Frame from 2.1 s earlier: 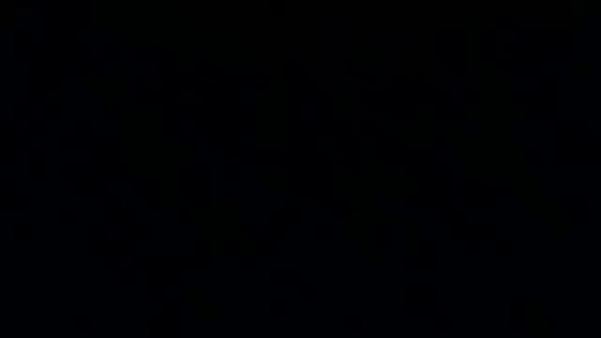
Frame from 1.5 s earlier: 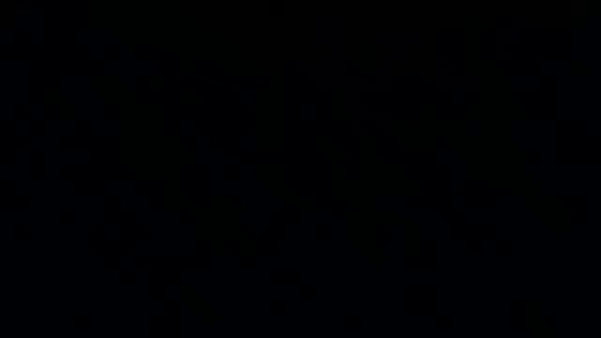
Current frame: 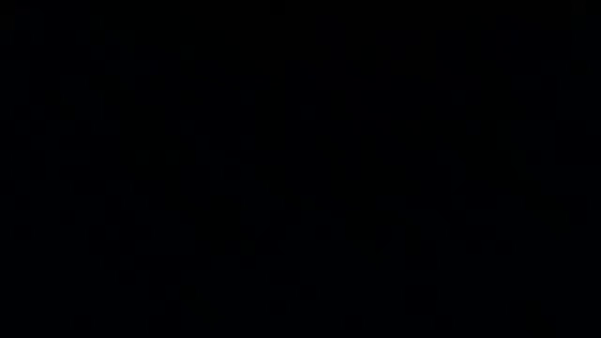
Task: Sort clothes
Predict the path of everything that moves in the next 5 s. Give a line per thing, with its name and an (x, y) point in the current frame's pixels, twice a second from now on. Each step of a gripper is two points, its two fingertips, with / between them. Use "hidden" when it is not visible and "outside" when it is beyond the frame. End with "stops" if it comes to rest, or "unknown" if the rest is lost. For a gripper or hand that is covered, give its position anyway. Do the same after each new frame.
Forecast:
large black garment: (300, 169) (300, 169) (300, 169) (300, 169) (300, 169) (300, 169) (300, 169) (300, 169) (300, 169) (300, 171) (287, 175)

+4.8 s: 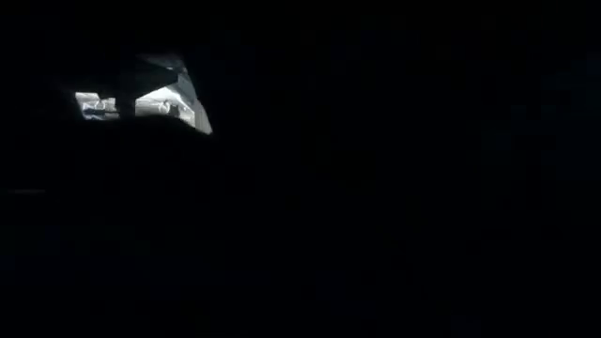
large black garment: (300, 174) (267, 177) (242, 187) (232, 187) (206, 157) (202, 114) (292, 102) (300, 123) stops
navy blue garment: hidden (408, 223) (399, 222) (377, 219) (362, 217) (355, 215) (346, 209) stops
small black garment: hidden (512, 161) (498, 163) (465, 173) (446, 176) (442, 172) stops
right gripper: outside outside (399, 127)/(408, 130) (393, 144)/(403, 146) outside outside outside (319, 36)/(337, 35) (325, 40)/(353, 37) (356, 64)/(379, 60) (369, 99)/(383, 93)

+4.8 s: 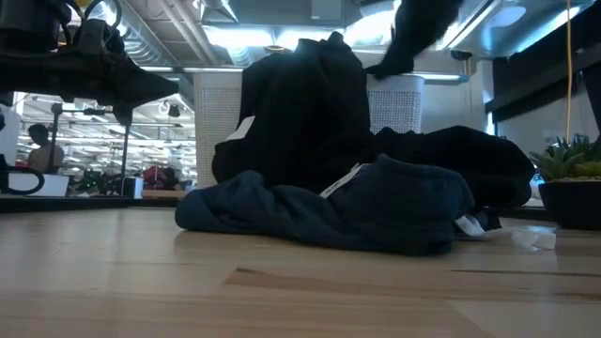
large black garment: (300, 124) (300, 124) (289, 118) (272, 52) (291, 45) (293, 56) (287, 64) (281, 71) (275, 77) (270, 82) (268, 84)
right gripper: (376, 79)/(394, 73) (359, 130)/(366, 122) (296, 101)/(300, 98) outside outside outside outside outside (315, 94)/(329, 94) outside outside

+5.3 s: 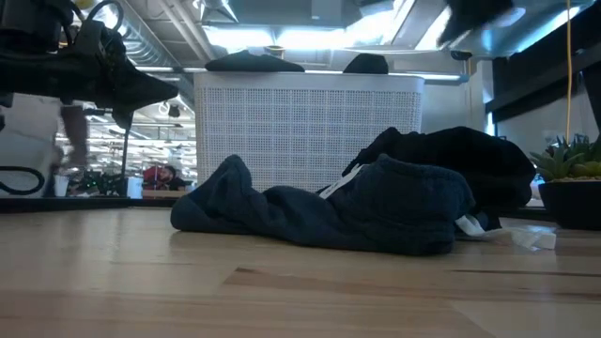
navy blue garment: (338, 209) (338, 209) (338, 207) (328, 175) (318, 143) (305, 99) (292, 34) (315, 76) stops
small black garment: (443, 171) (443, 171) (446, 188) (407, 139) (369, 91) (334, 43) (323, 20) (339, 62) (333, 64) stops
right gripper: (439, 45)/(449, 39) (425, 115)/(438, 111) (424, 188)/(451, 190) outside outside outside outside (335, 44)/(346, 45) (331, 7)/(347, 11) outside (452, 54)/(453, 50)

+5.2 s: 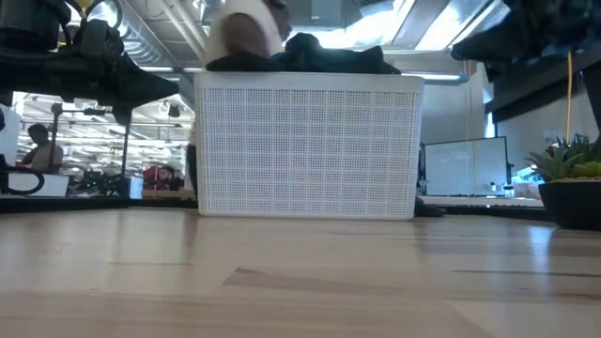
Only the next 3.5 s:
left gripper: (178, 90)/(178, 85) (175, 87)/(175, 82) (172, 87)/(172, 82) (165, 75)/(165, 70) (164, 85)/(164, 80) stops
right gripper: (452, 54)/(453, 50) (462, 76)/(462, 71) (471, 84)/(471, 79) stops

